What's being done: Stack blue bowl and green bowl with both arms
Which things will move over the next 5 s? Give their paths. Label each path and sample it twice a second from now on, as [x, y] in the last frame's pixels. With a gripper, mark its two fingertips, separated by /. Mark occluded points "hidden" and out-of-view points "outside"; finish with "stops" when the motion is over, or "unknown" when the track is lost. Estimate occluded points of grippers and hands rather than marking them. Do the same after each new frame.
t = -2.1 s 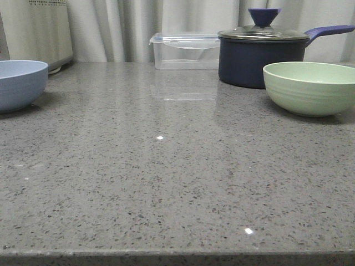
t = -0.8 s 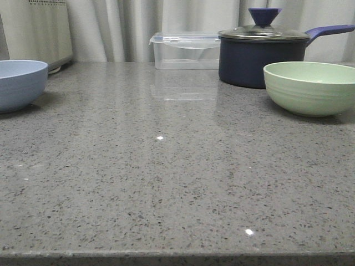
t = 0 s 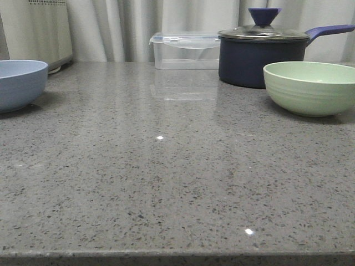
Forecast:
green bowl: [312, 89] [312, 89] [312, 89] [313, 89] [314, 88] [312, 87] [277, 80] [178, 81] [156, 88] stops
robot's right gripper: outside outside outside outside [347, 80]/outside outside [313, 69]/[315, 69] [203, 77]/[205, 77] [187, 72]/[197, 74] [191, 47]/[204, 50] [222, 44]/[231, 46]

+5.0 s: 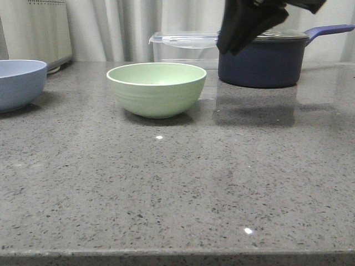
blue bowl: [3, 86] [3, 86] [3, 86] [3, 86] [3, 86] [3, 83] [34, 63] [102, 39] [138, 50] [152, 68] [154, 72]
robot's left gripper: outside outside outside outside outside outside outside [85, 7]/[86, 7] [123, 19]/[125, 18] [130, 20]/[133, 19] [123, 22]/[141, 16]
robot's right gripper: [222, 44]/[231, 46] [210, 87]/[210, 87] [203, 97]/[203, 97] stops

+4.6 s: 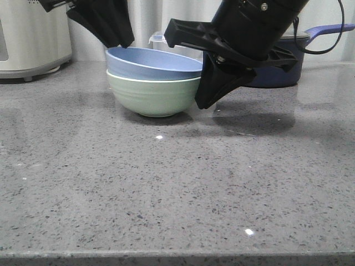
robot's left gripper: [127, 21]/[137, 18] [121, 17]/[139, 12] outside outside outside outside outside outside outside outside outside
robot's right gripper: [202, 98]/[202, 98] [203, 98]/[203, 98] [249, 82]/[249, 82] [291, 57]/[291, 57] outside outside outside stops

